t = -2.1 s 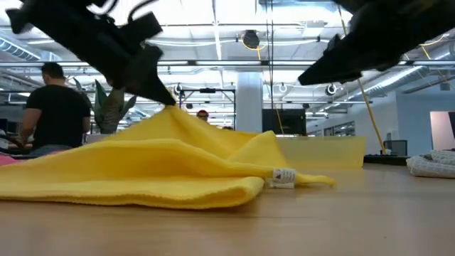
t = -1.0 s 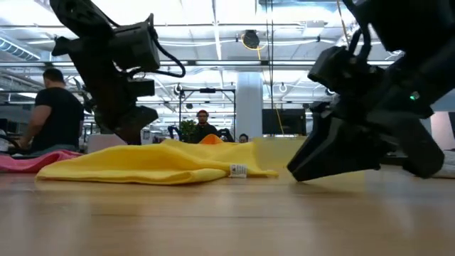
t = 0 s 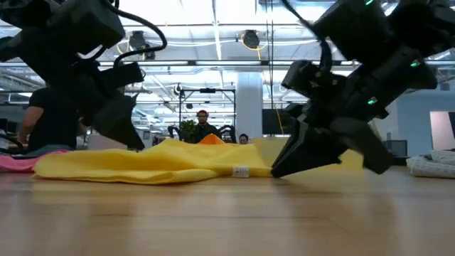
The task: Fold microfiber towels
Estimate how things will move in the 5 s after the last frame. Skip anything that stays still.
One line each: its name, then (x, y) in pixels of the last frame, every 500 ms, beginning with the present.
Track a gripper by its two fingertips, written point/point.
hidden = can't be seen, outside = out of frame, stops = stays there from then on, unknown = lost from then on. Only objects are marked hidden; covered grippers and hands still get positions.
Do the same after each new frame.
yellow microfiber towel: (156, 164) (188, 162) (181, 167) (174, 173) (167, 178) (171, 184) (173, 181) (182, 173) (186, 172) (186, 174) (171, 165)
robot's left gripper: (139, 147)/(142, 149) (168, 183)/(169, 186) (193, 222)/(179, 225) (153, 121)/(147, 123) (102, 120)/(95, 123) (49, 129)/(42, 128) (58, 181)/(53, 181) (93, 157)/(85, 162) (113, 138)/(104, 144) (99, 171)/(88, 177) (91, 127)/(90, 127)
robot's right gripper: (275, 188)/(274, 187) (307, 132)/(307, 132) outside (296, 92)/(296, 92) (251, 120)/(251, 120) (251, 144)/(252, 144) (268, 159)/(268, 159) (314, 159)/(314, 159) (304, 154)/(304, 154) (348, 167)/(347, 167) (335, 154)/(335, 154)

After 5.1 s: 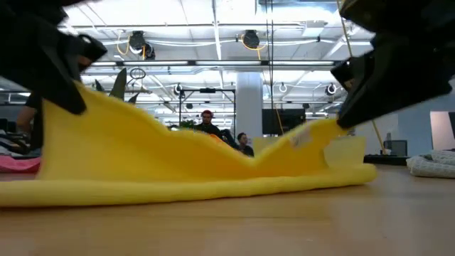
yellow microfiber towel: (167, 162) (146, 117) (151, 140) (151, 147) (158, 146) (157, 157) (153, 139) (144, 148) (145, 141) (146, 161) (146, 169)
robot's left gripper: (80, 110)/(80, 110) (22, 19)/(21, 17) (25, 98)/(24, 98) (26, 149)/(25, 149) (23, 35)/(22, 35) (14, 151)/(13, 151) (32, 57)/(31, 57) (32, 123)/(32, 123) (9, 9)/(8, 8) (7, 161)/(6, 161) (34, 170)/(33, 171)
robot's right gripper: (334, 138)/(333, 138) (288, 58)/(287, 58) (251, 77)/(251, 77) (251, 113)/(251, 113) (282, 15)/(281, 15) (256, 118)/(256, 118) (248, 77)/(248, 77) (247, 114)/(247, 114) (247, 63)/(247, 63) (241, 125)/(241, 125) (242, 157)/(243, 157)

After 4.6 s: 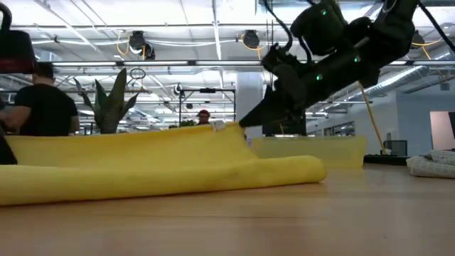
yellow microfiber towel: (146, 166) (146, 169) (146, 172) (147, 174) (151, 172) (157, 135) (171, 122) (182, 142) (188, 165) stops
robot's left gripper: (8, 166)/(7, 166) (41, 167)/(40, 169) (67, 138)/(67, 138) (37, 163)/(34, 166) (34, 170)/(33, 171) (36, 112)/(35, 112) outside (34, 119)/(34, 118) (58, 79)/(58, 78) (91, 164)/(89, 172) (101, 156)/(95, 159)
robot's right gripper: (240, 134)/(240, 134) (244, 153)/(246, 152) (257, 125)/(259, 125) (242, 167)/(243, 162) (239, 153)/(239, 152) (276, 95)/(276, 95) outside (292, 112)/(292, 112) (283, 111)/(283, 111) (288, 113)/(288, 113) (289, 114)/(289, 114)

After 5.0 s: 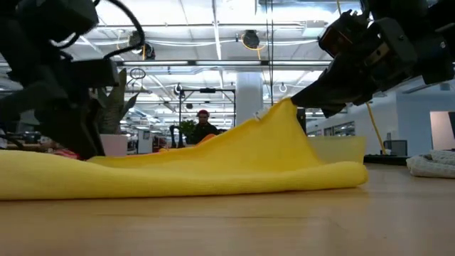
yellow microfiber towel: (188, 166) (188, 166) (188, 166) (188, 140) (185, 106) (176, 140) (173, 143) (169, 146) (175, 118) (170, 117) (162, 144)
robot's left gripper: (101, 159)/(95, 162) (101, 155)/(94, 157) (92, 166)/(91, 166) (84, 114)/(84, 114) outside (5, 94)/(5, 94) outside outside outside outside (7, 85)/(5, 84)
robot's right gripper: (289, 114)/(289, 114) (289, 114)/(289, 114) (289, 114)/(289, 114) (302, 96)/(302, 97) outside (293, 95)/(293, 95) (302, 75)/(302, 75) (299, 84)/(299, 84) (314, 22)/(313, 22) (290, 79)/(290, 79) (281, 110)/(281, 110)

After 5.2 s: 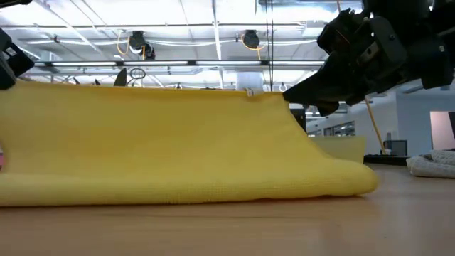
yellow microfiber towel: (164, 149) (160, 148) (161, 148) (166, 162) (168, 172) (174, 179) (174, 179) (173, 180) (169, 179) (168, 181) (179, 186)
robot's left gripper: (10, 87)/(9, 87) (9, 77)/(9, 77) (23, 92)/(23, 91) (34, 117)/(33, 116) (40, 115)/(38, 114) (63, 113)/(59, 110) (86, 118)/(84, 117) (75, 174)/(75, 177) (84, 150)/(83, 151) (84, 169)/(84, 171) (106, 172)/(101, 170)
robot's right gripper: (281, 110)/(281, 110) (278, 117)/(278, 117) (278, 117)/(278, 117) (270, 141)/(270, 141) (267, 158)/(267, 158) (266, 162)/(266, 162) (273, 129)/(274, 132) (259, 174)/(259, 174) (263, 112)/(263, 112) (263, 167)/(263, 167) (280, 147)/(280, 147)

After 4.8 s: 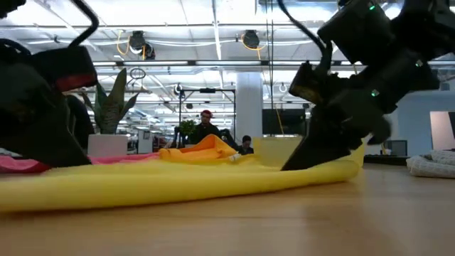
yellow microfiber towel: (171, 183) (192, 189) (225, 185) (257, 181) (270, 180) stops
robot's left gripper: (90, 182)/(89, 183) (134, 162)/(131, 161) (134, 178)/(134, 177) (152, 124)/(146, 122) (182, 170)/(162, 189) (165, 179)/(156, 189) (166, 179)/(161, 184) (165, 188)/(143, 205) (170, 183)/(162, 191) (166, 181)/(157, 188) (182, 164)/(170, 177)
robot's right gripper: (282, 185)/(282, 185) (268, 143)/(268, 143) (272, 185)/(272, 185) (291, 132)/(291, 132) (326, 107)/(326, 107) (326, 108)/(326, 108) stops

